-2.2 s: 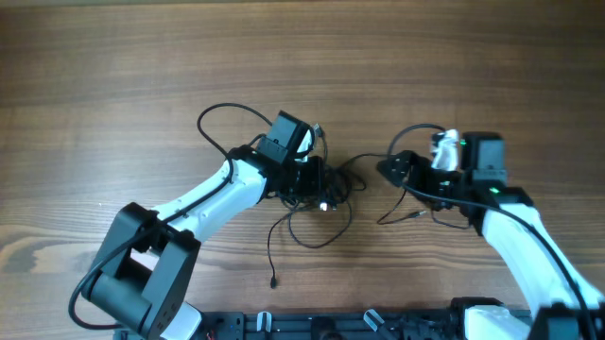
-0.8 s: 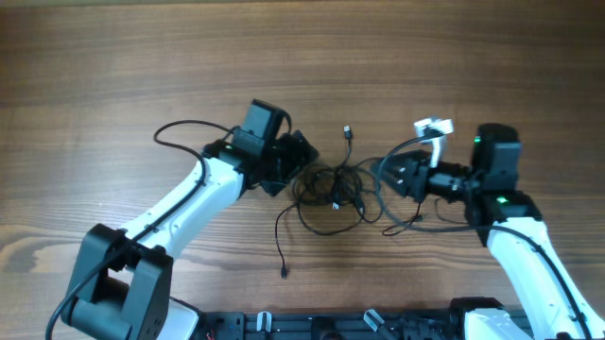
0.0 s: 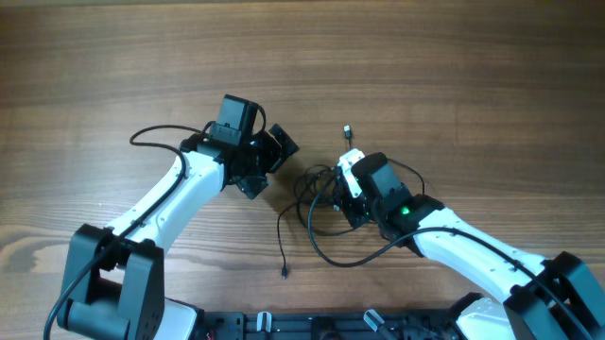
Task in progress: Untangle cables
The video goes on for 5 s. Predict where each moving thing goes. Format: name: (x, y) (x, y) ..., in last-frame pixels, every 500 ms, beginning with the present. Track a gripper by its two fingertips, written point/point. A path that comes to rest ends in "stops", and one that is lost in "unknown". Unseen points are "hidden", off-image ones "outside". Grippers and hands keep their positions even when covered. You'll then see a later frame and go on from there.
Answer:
thin black cable: (329, 204) (323, 208) (342, 187) (350, 195) (357, 203) (363, 210) (363, 210) (361, 210) (362, 209) (364, 208) (384, 180)
black cable: (328, 186) (318, 187) (337, 170) (343, 183) (350, 196) (355, 206) (355, 206) (351, 207) (351, 206) (352, 204) (356, 186)
black USB cable with silver plug: (327, 196) (318, 195) (336, 179) (347, 196) (358, 212) (367, 225) (366, 225) (363, 226) (360, 227) (357, 227) (305, 193)
robot's left gripper: (269, 181)/(297, 149) (284, 181)/(316, 158) (330, 186)/(331, 186) (216, 197)/(217, 197) (309, 180)/(310, 181) (274, 183)/(289, 174) (272, 196)/(299, 177) (274, 200)/(297, 181) (294, 233)/(320, 204) (304, 219)/(304, 219) (177, 209)/(177, 209)
robot's right gripper: (339, 197)/(354, 187) (336, 174)/(336, 173) (353, 132)/(353, 132) (479, 115)/(480, 116) (448, 152)/(456, 157) (413, 158)/(423, 163) (357, 195)/(376, 194) (351, 209)/(353, 209) (346, 189)/(346, 189) (345, 195)/(345, 196) (449, 165)/(449, 165)

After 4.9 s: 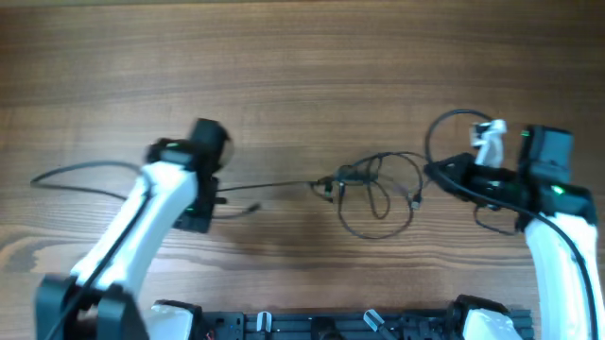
thin black cable: (380, 178) (402, 190) (376, 188) (371, 188) (363, 188) (328, 180) (316, 181) (344, 174) (327, 185) (305, 185) (337, 166)
black cable: (361, 185) (336, 188) (329, 193) (329, 195) (329, 189) (318, 164) (306, 169) (309, 166) (292, 173) (278, 175) (291, 163)
black USB cable with silver plug: (317, 194) (260, 191) (295, 185) (306, 185) (306, 179) (316, 173) (305, 178) (303, 173) (280, 188) (268, 191) (276, 180)
robot's left gripper: (197, 218)/(197, 218) (122, 203)/(122, 202) (213, 157)/(237, 123) (287, 190)/(309, 168) (306, 179)/(306, 179) (335, 146)/(335, 146) (330, 133)/(330, 133) (229, 131)/(229, 131) (255, 146)/(255, 146) (240, 175)/(240, 175) (234, 176)/(234, 176)
robot's right gripper: (428, 168)/(428, 168) (505, 178)/(505, 179) (431, 158)/(454, 173) (426, 159)/(454, 181) (418, 168)/(446, 184) (350, 168)/(366, 165) (328, 186)/(329, 186) (430, 170)/(431, 171) (387, 164)/(411, 174) (312, 164)/(330, 160) (306, 160)/(306, 160)

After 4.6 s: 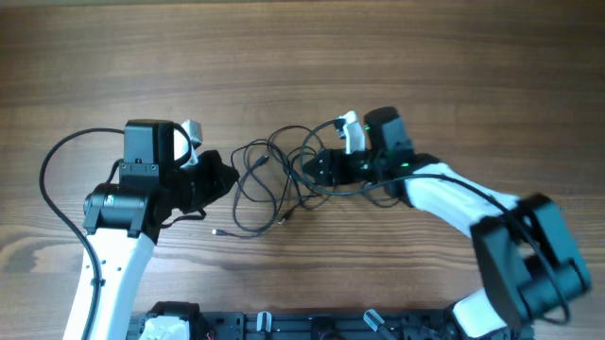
thin black cable: (301, 184) (346, 162) (387, 177) (396, 201) (381, 210) (371, 212) (370, 208) (368, 195) (352, 191) (364, 156) (440, 127)
black cable: (276, 176) (295, 160) (290, 169) (283, 181) (284, 181) (284, 181) (286, 179) (289, 178) (291, 184) (291, 187) (260, 184)
black USB cable with silver plug: (267, 191) (279, 177) (255, 184) (247, 196) (253, 198) (253, 198) (260, 197) (270, 199) (274, 203) (274, 203) (253, 194)
robot's left gripper: (236, 174)/(236, 174) (233, 184)/(233, 184) (156, 201)/(156, 201) (135, 204)/(135, 203) (161, 191)/(161, 191) (177, 188)/(177, 188) (215, 188)/(218, 185) (270, 176)/(284, 161) (295, 183)/(317, 158) (291, 184)/(291, 184) (220, 190)/(220, 190)
robot's right gripper: (305, 168)/(321, 167) (318, 147)/(318, 147) (498, 123)/(499, 123) (541, 154)/(541, 155) (426, 147)/(451, 172) (335, 171)/(354, 194) (335, 174)/(335, 175) (327, 161)/(328, 161) (318, 168)/(319, 168) (373, 105)/(373, 105) (491, 86)/(491, 86)

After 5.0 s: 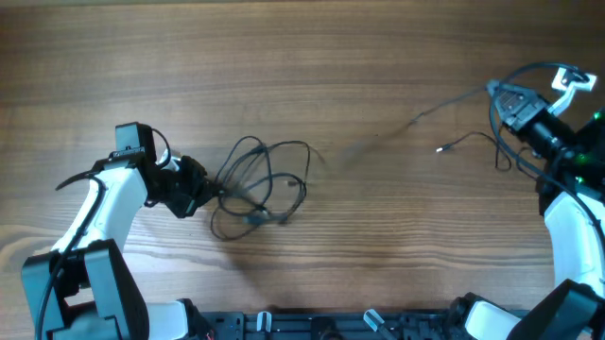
thin black cable: (440, 127) (450, 154) (450, 164) (444, 168) (437, 175) (456, 176) hidden (577, 185) stops
robot's left gripper: (220, 190)/(220, 190) (198, 194)/(198, 194) (220, 191)/(221, 189) (234, 179)/(237, 176) (227, 168)/(233, 162) (217, 183)/(242, 157) (215, 184)/(244, 156) (215, 184)/(244, 156) (215, 184)/(244, 155) (217, 177)/(245, 149) (187, 170)/(208, 137)
robot's right gripper: (491, 86)/(491, 86) (529, 134)/(533, 140) (494, 154)/(520, 189) (458, 134)/(481, 159) (425, 158)/(448, 164) (459, 167)/(459, 167) outside outside outside (407, 122)/(435, 128) (279, 199)/(301, 167)

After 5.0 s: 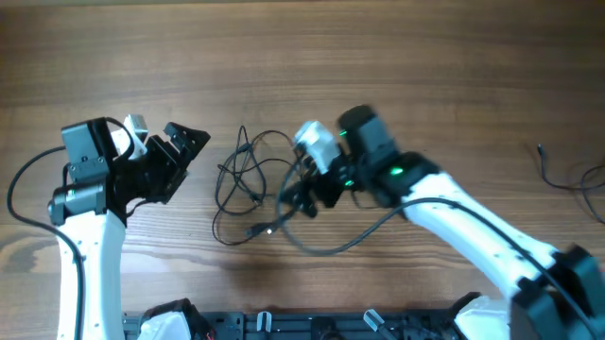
black cable: (264, 182) (264, 181) (265, 179) (276, 179) (369, 151) (323, 173) (317, 180) (313, 179) (307, 171) stops
black USB cable with silver plug: (253, 194) (252, 192) (251, 191) (257, 192) (295, 195) (295, 199) stops
robot's left gripper: (187, 170)/(208, 137) (189, 190)/(209, 155) (239, 152)/(251, 121) (243, 162)/(243, 162) (196, 200)/(196, 200) (204, 201)/(205, 198) (207, 220)/(222, 180) stops
robot's right gripper: (279, 199)/(301, 167) (286, 197)/(286, 197) (288, 195)/(289, 195) (308, 190)/(309, 190) (525, 117)/(525, 117) (394, 142)/(396, 142) (353, 151)/(391, 155) (300, 192)/(329, 176) (287, 202)/(314, 175) (277, 224)/(293, 196) (286, 213)/(294, 195)

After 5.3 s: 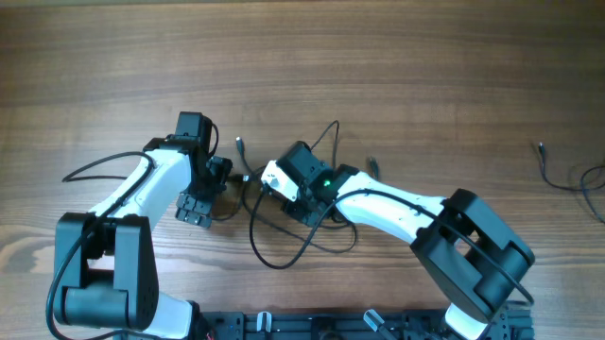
black cable: (307, 168) (357, 140) (406, 111) (533, 73) (565, 79) (559, 82) stops
black USB cable with silver plug: (295, 203) (293, 196) (292, 188) (291, 187) (291, 187) (291, 187) (291, 187) (291, 187) (323, 160) (375, 116) (428, 71)
robot's left gripper: (207, 220)/(222, 180) (207, 220)/(222, 180) (207, 220)/(222, 180) (207, 220)/(223, 180) (207, 220)/(223, 180) (207, 220)/(223, 180) (207, 220)/(223, 180) (207, 220)/(223, 180) (207, 220)/(223, 180) (207, 211)/(229, 173) (178, 189)/(209, 153)
robot's right gripper: (290, 208)/(297, 194) (307, 162)/(307, 162) (384, 95)/(384, 95) outside (543, 58)/(564, 58) (514, 52)/(558, 64) (330, 122)/(362, 127) (294, 164)/(315, 142) (304, 154)/(305, 154) (344, 126)/(345, 126) (458, 26)/(458, 26)

